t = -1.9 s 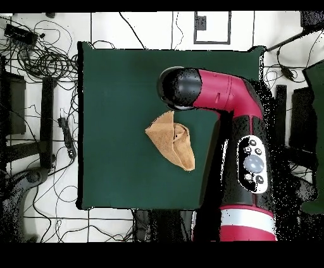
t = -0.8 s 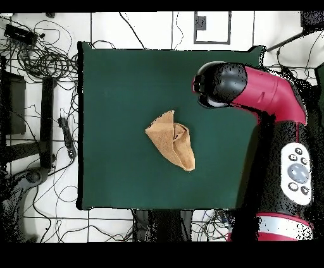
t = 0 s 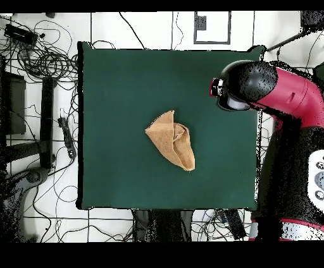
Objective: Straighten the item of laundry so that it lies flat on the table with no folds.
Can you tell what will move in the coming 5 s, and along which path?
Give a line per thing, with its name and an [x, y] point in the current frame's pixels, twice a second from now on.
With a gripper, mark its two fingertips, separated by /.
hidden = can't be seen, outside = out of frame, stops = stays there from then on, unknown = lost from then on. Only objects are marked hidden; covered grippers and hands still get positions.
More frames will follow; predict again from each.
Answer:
gripper: [226, 92]/[228, 92] [228, 92]/[228, 92] [232, 88]/[232, 88] [233, 87]/[233, 87] [233, 87]/[233, 87] [231, 86]/[231, 86] [225, 84]/[225, 84] [221, 83]/[221, 83] [212, 82]/[212, 82] [204, 80]/[204, 80] [197, 79]/[197, 79]

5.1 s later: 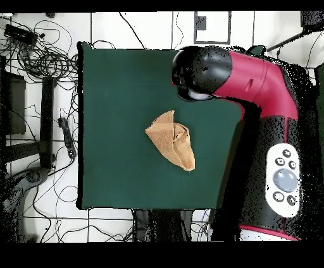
gripper: [194, 78]/[194, 78] [185, 78]/[185, 78] [187, 78]/[187, 78] [189, 79]/[189, 79] [190, 79]/[190, 79] [190, 79]/[190, 79] [196, 79]/[196, 79] [200, 80]/[200, 80] [202, 81]/[202, 81] [202, 82]/[202, 82] [203, 88]/[203, 88]

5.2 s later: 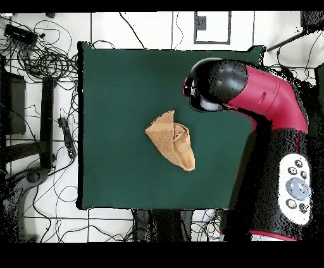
gripper: [203, 92]/[203, 92] [209, 99]/[209, 99] [208, 102]/[208, 102] [206, 107]/[206, 107] [209, 107]/[209, 107] [209, 108]/[209, 108] [212, 100]/[212, 100] [216, 94]/[216, 94] [218, 93]/[218, 93] [219, 92]/[219, 92] [221, 90]/[221, 90]

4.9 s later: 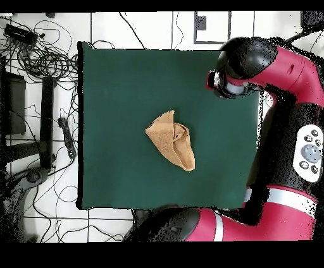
gripper: [221, 90]/[221, 90] [223, 91]/[223, 91] [238, 94]/[238, 94] [253, 92]/[253, 92] [246, 88]/[246, 88] [234, 87]/[234, 87] [228, 86]/[228, 86] [215, 88]/[215, 88] [206, 86]/[206, 86] [200, 83]/[200, 83] [190, 81]/[190, 81]

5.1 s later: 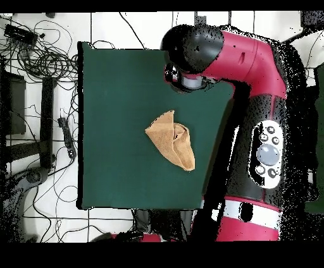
gripper: [187, 81]/[187, 81] [182, 79]/[182, 79] [181, 84]/[181, 84] [181, 86]/[181, 86] [183, 77]/[183, 77] [186, 68]/[186, 68] [183, 69]/[183, 69] [184, 67]/[184, 67] [184, 66]/[184, 66] [182, 70]/[182, 70] [181, 73]/[181, 73]

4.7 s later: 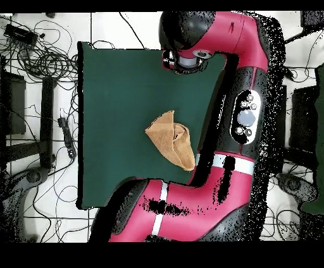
gripper: [182, 71]/[182, 71] [182, 72]/[182, 72] [182, 70]/[182, 70] [181, 65]/[181, 65] [180, 62]/[180, 62] [180, 63]/[180, 63] [181, 64]/[181, 64] [182, 62]/[182, 62] [182, 63]/[182, 63] [182, 63]/[182, 63] [183, 60]/[183, 60]

